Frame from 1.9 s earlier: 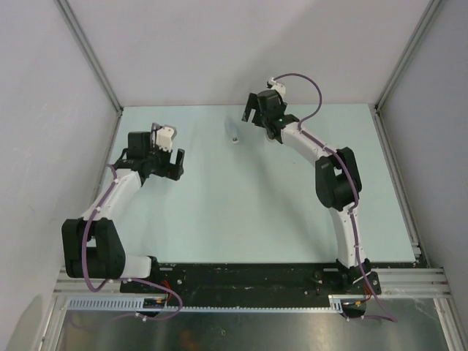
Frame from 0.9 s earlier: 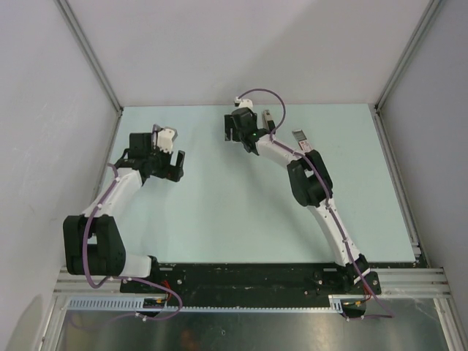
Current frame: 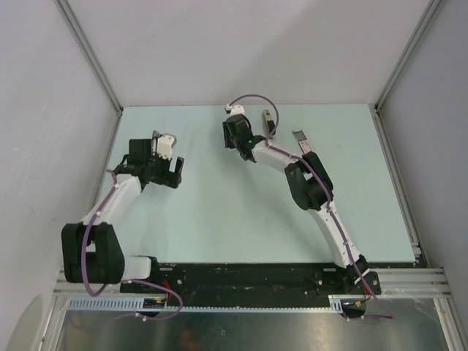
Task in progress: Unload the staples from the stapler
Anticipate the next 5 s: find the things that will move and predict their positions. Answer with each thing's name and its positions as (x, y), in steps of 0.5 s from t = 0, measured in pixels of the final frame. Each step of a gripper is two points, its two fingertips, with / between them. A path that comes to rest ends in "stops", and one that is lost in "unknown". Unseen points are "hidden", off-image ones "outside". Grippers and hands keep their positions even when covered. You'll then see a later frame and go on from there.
light blue and white stapler: hidden (207, 182) (205, 206) (198, 192) (191, 183) (186, 184) (190, 181) (193, 184) (195, 188) (199, 205) (202, 188)
robot's left gripper: (159, 173)/(180, 180) (145, 176)/(169, 184) (153, 182)/(175, 194) (172, 185)/(188, 201) (183, 192)/(194, 207) (185, 192)/(192, 201) (184, 192)/(185, 193) (181, 193)/(182, 194) (174, 192)/(175, 193) (172, 192)/(172, 192) (174, 185)/(183, 198)
robot's right gripper: (227, 139)/(233, 138) (204, 181)/(210, 179) (200, 205)/(207, 204) (197, 191)/(203, 193) (193, 181)/(198, 184) (191, 185)/(196, 187) (190, 184)/(195, 186) (193, 192)/(198, 194) (201, 201)/(206, 201) (208, 214)/(213, 212) (206, 194)/(211, 193)

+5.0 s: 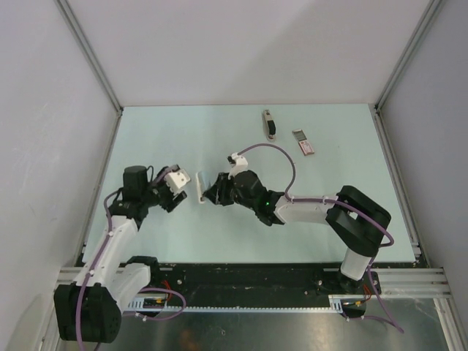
light blue and white stapler: (203, 186) (197, 178) (191, 180) (193, 183) (194, 192) (189, 197) (191, 197) (189, 192) (186, 190) stops
robot's left gripper: (174, 182)/(184, 197) (186, 188)/(194, 204) (187, 193)/(192, 202) (185, 196)/(186, 199) (183, 199)/(184, 201) (175, 193)/(175, 194) (173, 193)/(173, 194) (176, 187)/(177, 189) (168, 197)/(171, 200) (157, 173)/(173, 186) (154, 166)/(174, 180)
robot's right gripper: (206, 193)/(211, 192) (200, 185)/(205, 185) (192, 191)/(197, 192) (191, 195)/(196, 195) (192, 204)/(197, 204) (200, 211)/(204, 210) (203, 211)/(203, 211) (228, 181)/(231, 181) (259, 135)/(280, 137) (262, 124)/(281, 124) (267, 127)/(275, 126)

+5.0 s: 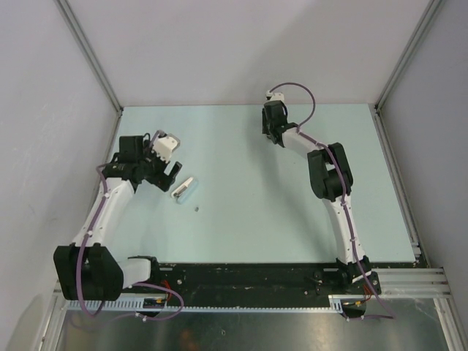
black and beige stapler: hidden (260, 145) (238, 181) (234, 190) (233, 191) (233, 191) (233, 191) (234, 191) (234, 191) (230, 184) (226, 180)
robot's left gripper: (154, 166)/(174, 180) (153, 170)/(174, 185) (149, 179)/(171, 197) (149, 185)/(170, 202) (147, 183)/(168, 200) (142, 180)/(165, 196) (142, 180)/(165, 195) (141, 180)/(165, 195) (146, 185)/(168, 200) (175, 188)/(192, 204) (199, 190)/(212, 207)
robot's right gripper: (268, 127)/(274, 127) (257, 146)/(263, 145) (234, 186)/(241, 186) (231, 193)/(238, 192) (222, 197)/(244, 195) (234, 181)/(251, 181) (222, 192)/(238, 189) (230, 197)/(245, 193) (233, 195)/(239, 194) (231, 192)/(237, 192) (221, 181)/(227, 183)

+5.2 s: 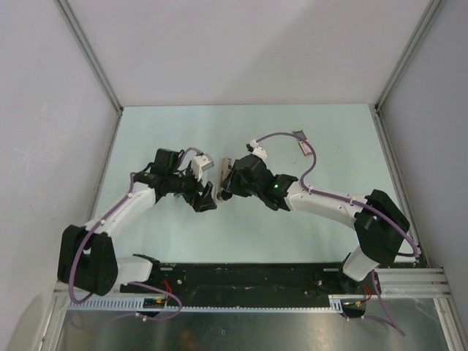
black and beige stapler: (224, 179) (227, 178) (227, 177) (230, 178) (232, 180) (236, 184) (241, 188) (244, 195) (247, 181) (251, 157) (245, 151)
robot's left gripper: (206, 191)/(217, 206) (212, 190)/(221, 204) (216, 190)/(222, 200) (218, 195)/(219, 197) (216, 191)/(217, 193) (215, 182)/(216, 184) (215, 174)/(216, 176) (215, 174)/(215, 176) (212, 175)/(212, 177) (230, 174)/(233, 184) (190, 149)/(206, 162)
robot's right gripper: (223, 184)/(229, 185) (227, 183)/(232, 185) (223, 182)/(228, 185) (225, 186)/(230, 188) (228, 191)/(233, 193) (233, 199)/(238, 199) (242, 205)/(246, 204) (248, 216)/(253, 214) (249, 217)/(254, 215) (243, 168)/(248, 168) (244, 161)/(249, 162)

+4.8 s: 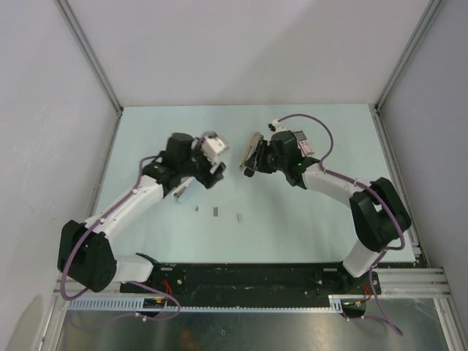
black and beige stapler: (252, 154) (233, 146) (232, 159) stops
red and white staple box: (303, 143) (303, 143) (303, 143) (303, 143) (303, 143) (303, 143) (303, 143) (303, 143) (301, 143) (297, 157) (275, 196)
robot's left gripper: (211, 161)/(223, 176) (179, 150)/(196, 162) (169, 154)/(187, 164) (169, 155)/(187, 165) (169, 157)/(187, 167) (169, 158)/(187, 168) (169, 158)/(187, 168) (169, 159)/(186, 169) (168, 158)/(185, 169) (164, 158)/(183, 169) (162, 165)/(181, 177)
robot's right gripper: (246, 164)/(251, 165) (234, 153)/(240, 153) (230, 162)/(239, 161) (249, 131)/(268, 132) (297, 134)/(317, 136) (298, 132)/(318, 133) (295, 139)/(314, 140) (294, 140)/(310, 140) (298, 141)/(305, 142) (295, 153)/(302, 155) (272, 194)/(279, 195)

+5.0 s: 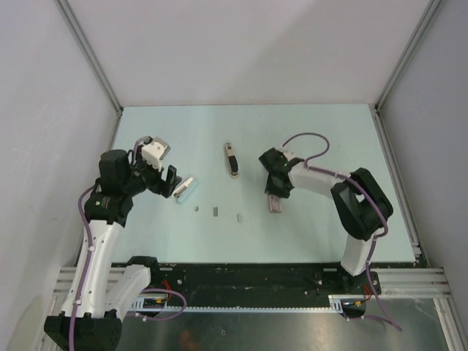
red and white staple box: (274, 197) (266, 215) (265, 216) (265, 216) hidden hidden (265, 212) stops
robot's left gripper: (162, 165)/(181, 178) (164, 170)/(182, 184) (204, 187)/(214, 208) (245, 210)/(248, 234) (257, 209)/(260, 232) (260, 210)/(263, 233) (250, 202)/(255, 224) (244, 195)/(250, 216) (241, 188)/(248, 209) (236, 174)/(246, 197) (170, 145)/(192, 160)
robot's right gripper: (271, 194)/(279, 196) (259, 210)/(273, 216) (266, 210)/(284, 217) (281, 189)/(297, 197) (268, 190)/(284, 195) (263, 193)/(279, 197) (261, 195)/(277, 197) (264, 197)/(277, 198) (268, 205)/(281, 207) (271, 204)/(288, 208) (235, 196)/(252, 196)

